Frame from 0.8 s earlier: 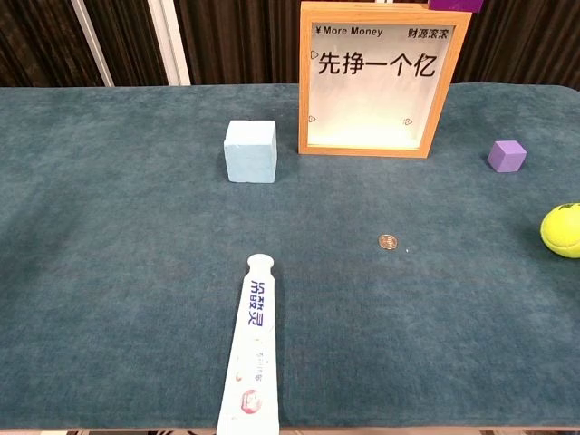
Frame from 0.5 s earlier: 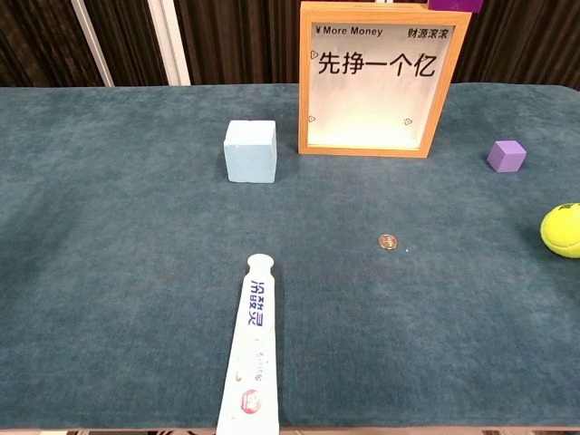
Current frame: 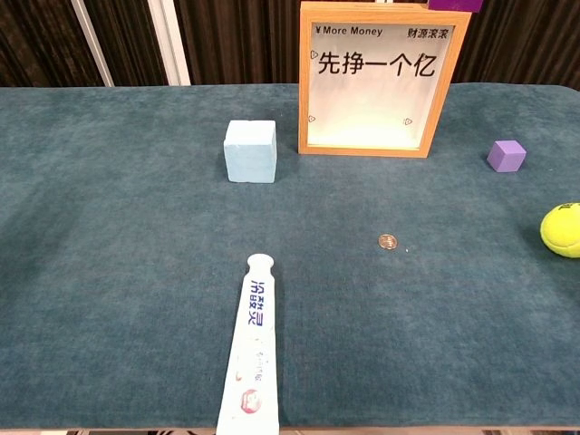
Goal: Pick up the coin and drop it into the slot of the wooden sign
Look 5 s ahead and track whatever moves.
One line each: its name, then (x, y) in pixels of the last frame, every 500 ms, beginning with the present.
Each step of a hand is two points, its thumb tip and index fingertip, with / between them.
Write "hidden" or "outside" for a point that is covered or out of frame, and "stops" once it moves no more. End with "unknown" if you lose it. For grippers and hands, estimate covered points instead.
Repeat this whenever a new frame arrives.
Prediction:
robot hand with orange fingertips: outside outside (477, 222)/(439, 165) (446, 233)/(416, 192) (423, 242)/(400, 212) (408, 249)/(389, 227) (403, 251)/(387, 234) (400, 252)/(385, 236) (400, 253)/(384, 236) (393, 250)/(388, 241) (388, 240)/(388, 234)

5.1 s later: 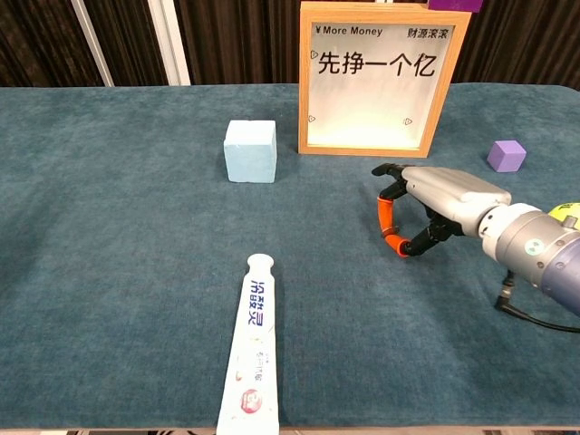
copper coin: (390, 232) (409, 150) hidden hidden hidden hidden hidden hidden hidden hidden (382, 118)
robot hand with orange fingertips: (387, 237)/(387, 230) (405, 155)/(404, 147) outside outside outside outside outside outside (396, 1)/(399, 0) stops

